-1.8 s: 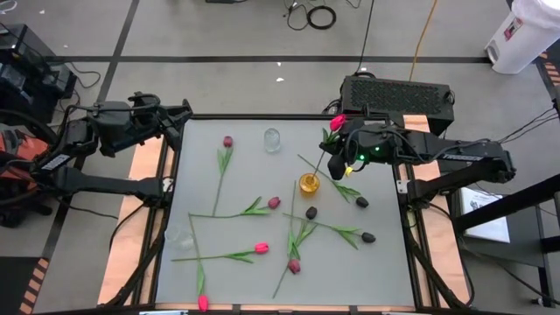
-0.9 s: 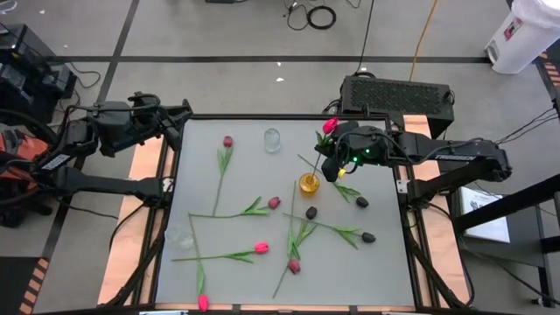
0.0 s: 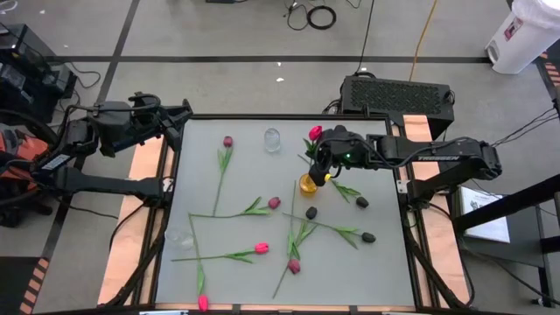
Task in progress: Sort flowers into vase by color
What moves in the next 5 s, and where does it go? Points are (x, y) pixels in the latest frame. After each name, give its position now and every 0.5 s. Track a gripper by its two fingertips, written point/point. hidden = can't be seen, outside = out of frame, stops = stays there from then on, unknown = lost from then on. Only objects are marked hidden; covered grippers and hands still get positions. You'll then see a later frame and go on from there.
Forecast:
bright pink tulip: (312, 155) (312, 155) (307, 154) (304, 154) stops
robot's left gripper: (188, 108)/(193, 113) (188, 108)/(193, 113) (188, 108)/(193, 113) (188, 108)/(193, 113) (187, 108)/(192, 113) (171, 110)/(177, 115) (166, 122)/(172, 126) (175, 136)/(181, 139) (186, 138)/(191, 140) stops
robot's right gripper: (306, 153)/(306, 153) (305, 154)/(306, 152) (307, 158)/(311, 153) (306, 162)/(312, 153) (316, 163)/(321, 155) (348, 147)/(352, 139) (375, 145)/(380, 137) (374, 154)/(380, 148) (365, 167)/(371, 163) (360, 178)/(366, 175) (356, 193)/(363, 189)

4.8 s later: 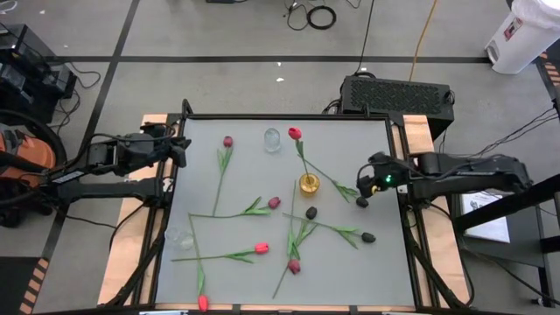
black tulip: (337, 185) (337, 185) (337, 185) (337, 185) (337, 185) (337, 185) (337, 185) (337, 185) (338, 184) (344, 183) (352, 181)
robot's right gripper: (357, 187)/(363, 184) (354, 196)/(362, 193) (349, 197)/(357, 192) (343, 193)/(350, 188) (342, 193)/(348, 187) (340, 194)/(346, 188) (342, 192)/(345, 189) (343, 191)/(344, 191) (344, 192)/(344, 192) (350, 191)/(350, 190) (359, 189)/(359, 189)

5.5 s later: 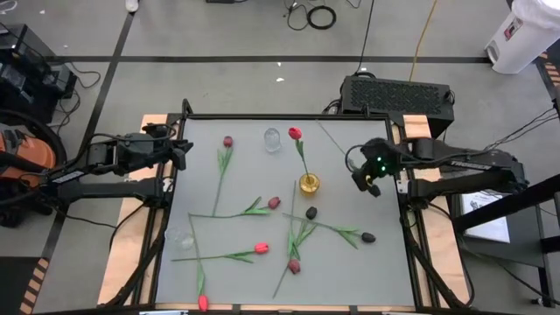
black tulip: (352, 164) (350, 138) (330, 130) (310, 121) (299, 133) (297, 143) (288, 153) (277, 162) (268, 168) (268, 166) (268, 163)
robot's left gripper: (189, 142)/(194, 145) (189, 142)/(194, 145) (189, 142)/(194, 145) (189, 142)/(194, 145) (196, 138)/(200, 142) (201, 132)/(203, 137) (197, 123)/(198, 131) (194, 108)/(197, 118) (200, 109)/(204, 119) (213, 114)/(215, 124) (223, 108)/(225, 117)
robot's right gripper: (358, 172)/(358, 172) (354, 149)/(354, 149) (339, 136)/(339, 136) (314, 135)/(314, 135) (302, 151)/(302, 151) (302, 162)/(302, 162) (302, 169)/(302, 169) (279, 179)/(279, 179) (271, 180)/(271, 180) (270, 173)/(270, 173) (270, 172)/(270, 172)

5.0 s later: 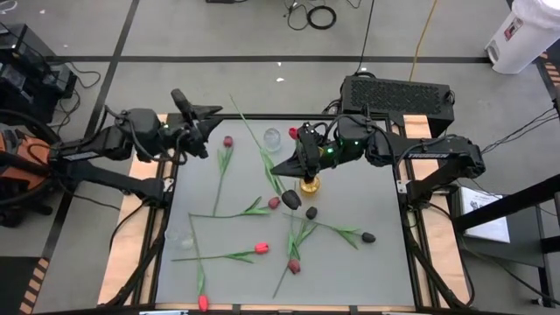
robot's left gripper: (223, 108)/(225, 117) (235, 119)/(237, 127) (248, 131)/(250, 139) (258, 142)/(260, 149) (261, 143)/(263, 150) (261, 143)/(263, 150) (261, 143)/(263, 151) (261, 143)/(263, 150) (261, 143)/(263, 150) (261, 146)/(261, 146) (260, 143)/(260, 143)

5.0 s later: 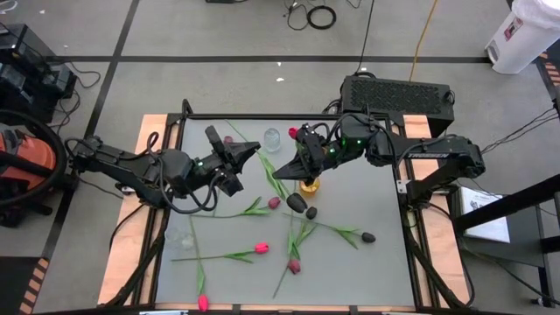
black tulip: (268, 170) (266, 170) (265, 169) (257, 163) (245, 155) (238, 146) (250, 137) (262, 127) (274, 120) (281, 123) (289, 125)
robot's left gripper: (260, 143)/(260, 143) (259, 148)/(259, 149) (258, 150)/(258, 151) (253, 150)/(253, 150) (251, 149)/(251, 149) (244, 129)/(244, 130) (248, 122)/(248, 122) (266, 137)/(266, 138) (280, 149)/(280, 150) (292, 152)/(292, 152) (299, 154)/(299, 154)
robot's right gripper: (273, 179)/(273, 179) (273, 178)/(273, 179) (274, 171)/(272, 175) (274, 169)/(271, 171) (278, 154)/(274, 155) (301, 134)/(296, 132) (300, 139)/(296, 133) stops

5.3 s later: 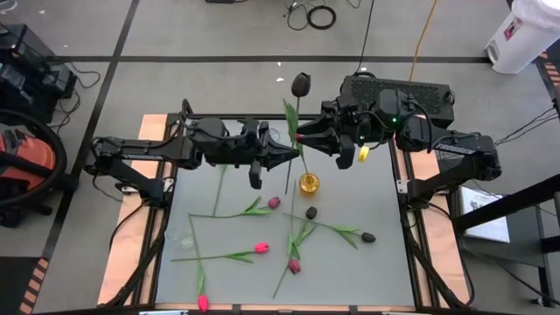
black tulip: (293, 127) (293, 127) (294, 127) (294, 127) (294, 127) (294, 128) (296, 128) (300, 125) (306, 107) (305, 86) (299, 70)
robot's left gripper: (298, 153)/(298, 153) (298, 153)/(298, 153) (298, 153)/(298, 153) (298, 153)/(298, 154) (298, 153)/(298, 154) (298, 154)/(298, 155) (297, 157)/(297, 158) (296, 153)/(295, 160) (267, 129)/(268, 136) (249, 123)/(251, 129) (246, 119)/(249, 125)
robot's right gripper: (296, 139)/(294, 131) (294, 137)/(293, 130) (291, 139)/(289, 131) (289, 133)/(288, 129) (287, 132)/(287, 132) (287, 132)/(287, 132) (288, 134)/(288, 134) (292, 132)/(292, 132) (302, 112)/(302, 112) (304, 82)/(304, 82) (292, 74)/(292, 73)

